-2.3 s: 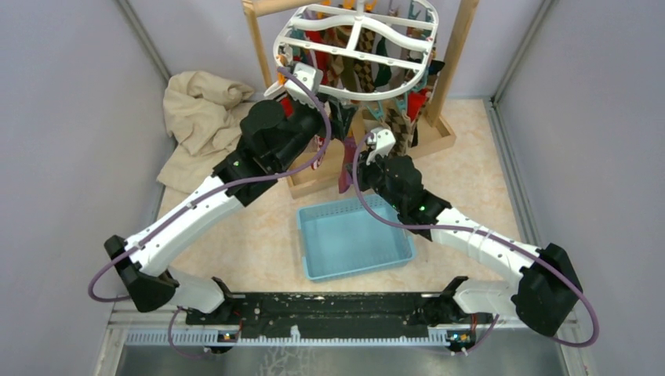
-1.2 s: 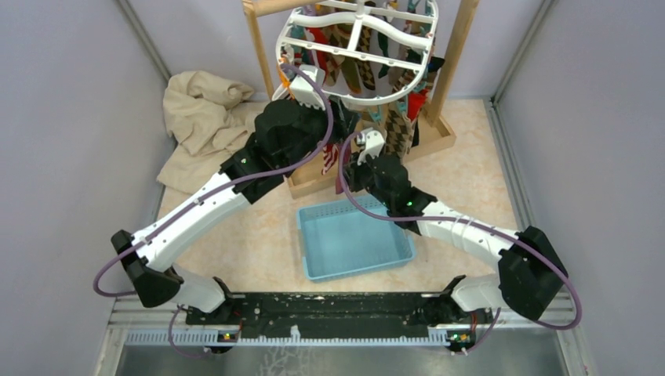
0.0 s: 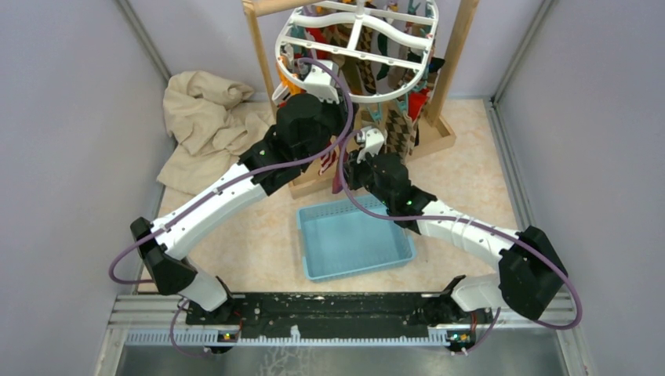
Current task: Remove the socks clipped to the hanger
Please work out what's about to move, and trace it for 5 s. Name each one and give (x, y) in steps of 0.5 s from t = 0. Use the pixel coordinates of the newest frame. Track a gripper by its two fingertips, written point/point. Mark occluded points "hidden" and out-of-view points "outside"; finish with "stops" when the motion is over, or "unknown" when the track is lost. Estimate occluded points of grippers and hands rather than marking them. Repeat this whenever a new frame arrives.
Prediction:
maroon sock with orange cuff: (342, 159) (348, 164) (356, 181) (355, 208) (355, 217) (363, 227) stops
robot's left gripper: (349, 104)/(355, 104) (349, 103)/(355, 103) (348, 101)/(355, 102) (349, 101)/(355, 102) (347, 101)/(353, 102) (346, 101)/(352, 102) (347, 102)/(353, 103) (350, 105)/(361, 107) (346, 108)/(363, 113) (329, 110)/(347, 116) (319, 116)/(338, 121)
robot's right gripper: (339, 164)/(339, 164) (344, 168)/(344, 168) (356, 189)/(357, 188) (362, 209)/(362, 209) (362, 222)/(379, 216) (361, 211)/(382, 203) (360, 213)/(380, 205) (354, 201)/(375, 193) (351, 200)/(372, 192) (340, 180)/(361, 171) (327, 158)/(348, 150)

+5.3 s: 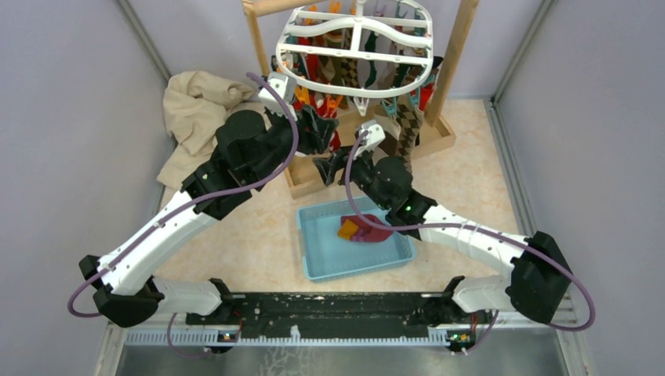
red and white striped sock: (331, 136) (333, 138) (333, 140) (333, 143) (336, 146) (337, 147) (337, 149) (338, 152) (335, 158) (344, 178) (358, 203)
robot's left gripper: (317, 115)/(337, 121) (316, 115)/(336, 120) (318, 115)/(338, 121) (321, 115)/(342, 121) (330, 112)/(352, 116) (328, 107)/(348, 108) (332, 101)/(353, 102) (335, 98)/(346, 99) (336, 95)/(344, 95) stops
robot's right gripper: (314, 158)/(335, 148) (326, 150)/(336, 147) (326, 143)/(341, 140) (334, 142)/(334, 142) (336, 148)/(336, 148) (336, 150)/(336, 150) (336, 151)/(336, 151) (337, 151)/(338, 151) (339, 153)/(339, 152) (355, 170)/(355, 170) (364, 196)/(364, 196)

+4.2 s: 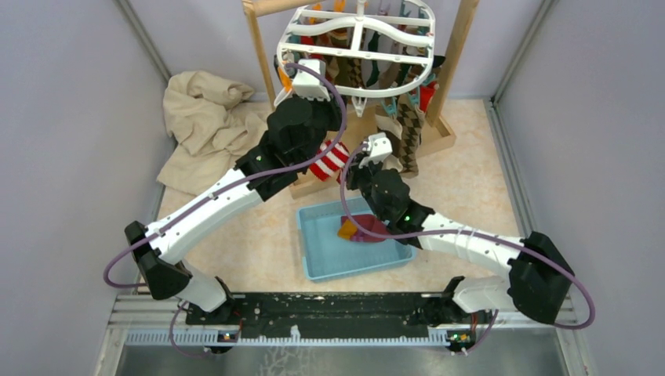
white oval clip hanger: (356, 46) (356, 46) (356, 46) (356, 46) (355, 46) (355, 47) (358, 48) (357, 48) (359, 48) (366, 47) (388, 45)
red and white striped sock: (330, 161) (355, 191) (360, 213) (358, 222) (355, 225) (353, 230) stops
robot's left gripper: (337, 94)/(345, 95) (339, 95)/(347, 95) (342, 96)/(349, 97) (343, 97)/(355, 98) (344, 105)/(361, 107) (321, 105)/(340, 109) (287, 82)/(314, 85) (263, 63)/(291, 64) (266, 50)/(294, 51) (286, 64)/(308, 66) (322, 80)/(343, 85)
robot's right gripper: (344, 157)/(344, 157) (360, 182)/(361, 182) (367, 206)/(367, 206) (364, 217)/(381, 212) (356, 220)/(381, 209) stops

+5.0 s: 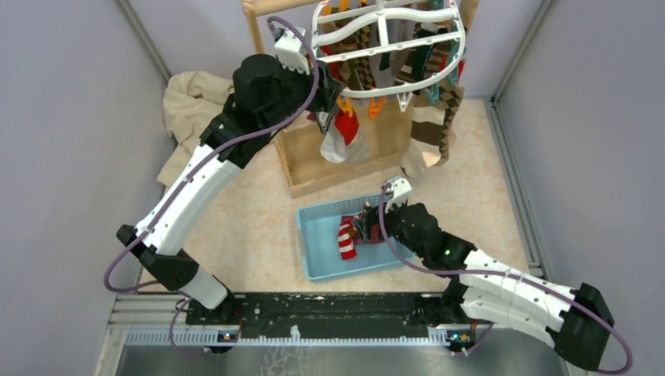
dark teal sock: hidden (329, 109) (320, 110) (325, 107) (321, 114) (337, 117) (340, 118) (335, 121) (332, 117) (324, 115) (323, 113)
robot's left gripper: (323, 80)/(343, 85) (351, 83)/(370, 91) (302, 60)/(330, 68) (293, 69)/(320, 74) (315, 78)/(338, 84) (351, 85)/(373, 94) (362, 95)/(384, 105) (315, 86)/(341, 94) (315, 94)/(332, 97) (303, 77)/(321, 80) (317, 73)/(332, 76)

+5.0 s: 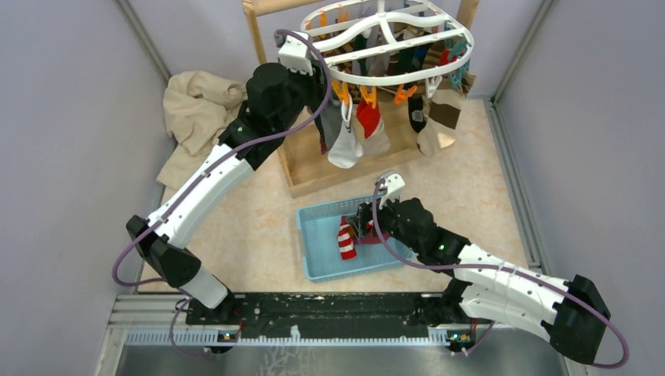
dark teal sock: (322, 112) (336, 122) (354, 124) (373, 125) (366, 128) (369, 127) (367, 127) (364, 128) stops
robot's left gripper: (316, 73)/(331, 76) (356, 83)/(370, 88) (383, 90)/(397, 96) (376, 88)/(392, 95) (372, 85)/(388, 91) (371, 84)/(385, 88) (370, 81)/(385, 86) (360, 84)/(376, 88) (360, 82)/(375, 86) (361, 83)/(376, 87) (352, 82)/(368, 86)
robot's right gripper: (347, 217)/(369, 205) (346, 216)/(368, 204) (347, 215)/(368, 204) (347, 216)/(368, 204) (348, 216)/(370, 204) (349, 216)/(370, 204) (355, 175)/(379, 168) (347, 145)/(369, 140) (352, 140)/(375, 138) (362, 135)/(364, 135) (357, 135)/(357, 135)

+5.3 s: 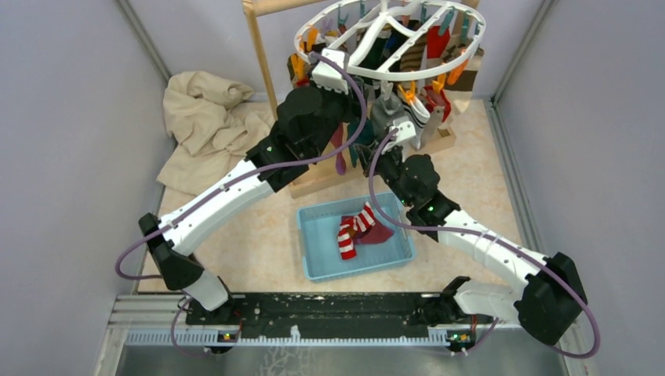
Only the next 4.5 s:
robot's left gripper: (345, 82)/(368, 87) (342, 90)/(360, 94) (354, 83)/(373, 87) (354, 81)/(370, 82) (352, 79)/(360, 80) (340, 78)/(365, 81) (333, 76)/(353, 78) (342, 83)/(359, 84) (353, 85)/(369, 86) (360, 86)/(373, 87)
robot's right gripper: (356, 142)/(356, 142) (355, 149)/(355, 149) (352, 152)/(352, 152) (350, 155)/(350, 155) (350, 156)/(350, 156) (349, 157)/(349, 157) (345, 160)/(345, 160) stops

